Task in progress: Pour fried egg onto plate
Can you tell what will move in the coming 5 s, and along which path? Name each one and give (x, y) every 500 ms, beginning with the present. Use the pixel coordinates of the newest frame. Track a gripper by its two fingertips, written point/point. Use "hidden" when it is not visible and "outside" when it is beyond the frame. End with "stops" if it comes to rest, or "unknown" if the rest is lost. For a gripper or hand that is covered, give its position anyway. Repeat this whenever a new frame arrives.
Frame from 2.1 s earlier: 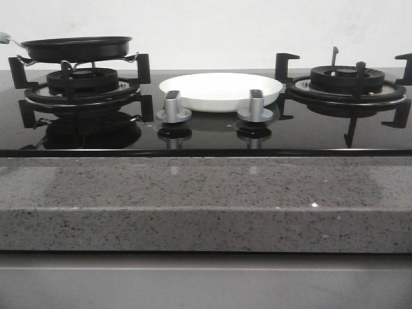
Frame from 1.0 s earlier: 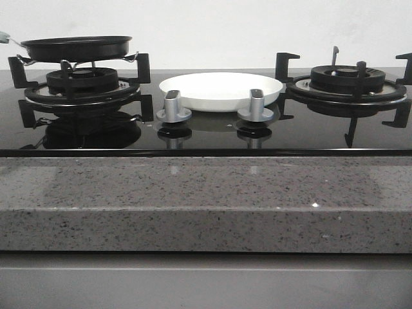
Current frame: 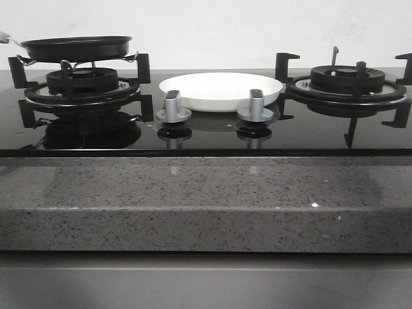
white plate: (221, 91) (221, 91) (221, 91) (221, 91) (221, 91) (221, 91) (221, 91) (220, 91) (215, 63) (204, 16) (196, 8)
right gripper: outside outside outside outside (294, 30)/(328, 39) (272, 60)/(303, 67) (268, 78)/(291, 83) (268, 88)/(283, 90) (264, 62)/(270, 62) (258, 25)/(263, 25) outside

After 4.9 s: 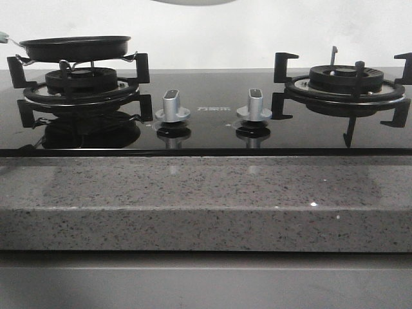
white plate: (195, 0) (199, 36) (204, 73) (207, 95) stops
black frying pan: (75, 49) (75, 49) (75, 49) (75, 49) (75, 49) (75, 49) (75, 49) (75, 49) (77, 47) (78, 45) (80, 1)
fried egg: hidden hidden hidden hidden hidden hidden hidden hidden hidden (86, 44) (89, 4)

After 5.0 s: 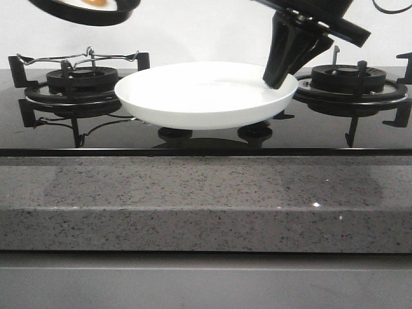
black frying pan: (80, 0) (152, 0) (190, 17) (177, 0) (173, 0) (163, 0) (114, 2) (78, 17) (76, 38) (74, 42) (77, 48)
fried egg: (89, 3) (157, 2) (204, 36) (187, 18) (185, 12) (208, 82) stops
left gripper: outside outside outside outside outside outside outside outside (10, 11)/(2, 26) (9, 15)/(1, 32) (11, 17)/(0, 44)

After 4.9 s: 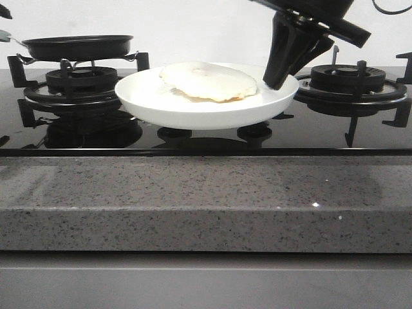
white plate: (207, 96) (207, 96) (207, 96) (207, 96) (207, 95) (200, 59) (204, 70) (206, 81) (206, 91) stops
fried egg: (209, 82) (209, 82) (209, 82) (208, 82) (208, 82) (204, 47) (209, 61) (212, 73) (212, 83) stops
right gripper: (272, 87)/(281, 84) (272, 87)/(281, 84) (272, 87)/(281, 84) (272, 87)/(281, 84) (271, 86)/(280, 83) (266, 48)/(274, 47) (262, 65)/(269, 64) (259, 61)/(270, 62) (257, 26)/(280, 32) outside outside

